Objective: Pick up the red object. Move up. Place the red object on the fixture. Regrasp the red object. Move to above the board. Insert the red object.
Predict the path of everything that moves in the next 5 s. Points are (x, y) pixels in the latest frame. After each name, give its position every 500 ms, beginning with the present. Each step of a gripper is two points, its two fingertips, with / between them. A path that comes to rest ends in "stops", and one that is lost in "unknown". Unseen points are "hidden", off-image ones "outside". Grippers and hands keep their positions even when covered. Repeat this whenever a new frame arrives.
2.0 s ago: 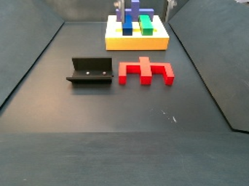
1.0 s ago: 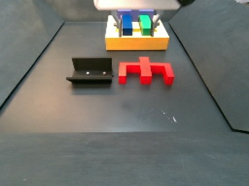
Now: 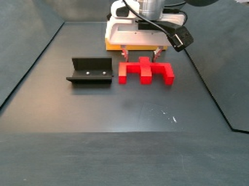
red three-pronged block: (146, 71) (146, 71) (146, 71) (145, 70) (144, 69) (144, 68) (144, 65) (143, 53) (135, 48) (117, 41) (102, 39)
gripper: (127, 62)/(151, 63) (128, 64)/(152, 64) (129, 64)/(153, 64) (134, 65)/(149, 65) (136, 65)/(147, 65) (135, 63)/(146, 63) (135, 62)/(146, 62) (136, 49)/(147, 49) (127, 41)/(139, 42) (113, 30)/(126, 32) (100, 27)/(113, 31)

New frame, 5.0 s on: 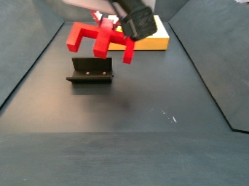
red three-pronged block: (102, 39) (94, 42) (87, 45) (85, 50) (88, 55) (90, 60) (88, 62) stops
gripper: (100, 27)/(113, 31) (91, 26)/(104, 29) (82, 27)/(95, 29) (80, 35)/(93, 37) (83, 44)/(96, 45) (84, 46)/(97, 47) (81, 46)/(94, 46) (81, 48)/(93, 48) (79, 47)/(92, 48) (71, 46)/(99, 48) (67, 29)/(98, 33)

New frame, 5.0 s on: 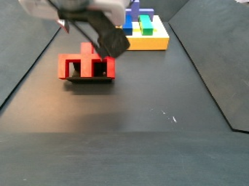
gripper: (67, 29)/(98, 33) (66, 28)/(97, 30) (67, 36)/(99, 34) (67, 39)/(99, 36) (62, 36)/(95, 37) (67, 41)/(98, 43) (67, 40)/(98, 42) (71, 48)/(101, 49) (74, 52)/(103, 53) (75, 52)/(103, 54) (73, 53)/(101, 55)

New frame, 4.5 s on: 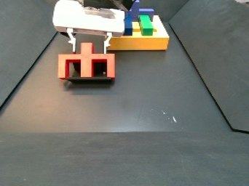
red three-pronged block: (87, 63) (87, 63) (87, 63) (88, 61) (90, 61) (91, 62) (82, 15) hidden hidden hidden hidden
gripper: (75, 52)/(103, 54) (73, 53)/(101, 55) (79, 53)/(96, 54) (83, 53)/(95, 53) (84, 51)/(97, 52) (85, 51)/(98, 51) (76, 11)/(91, 11) outside outside outside outside

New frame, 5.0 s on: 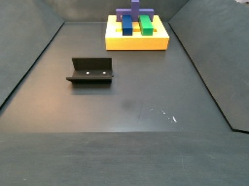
red three-pronged block: hidden hidden (135, 0) (135, 6) (135, 10) (135, 9) (138, 9) (135, 11) (136, 14) (136, 16) (137, 18)
gripper: outside outside outside outside (130, 1)/(140, 1) (131, 1)/(141, 1) outside (129, 2)/(139, 2) (131, 5)/(141, 5) (133, 5)/(143, 5) (132, 9)/(142, 9)

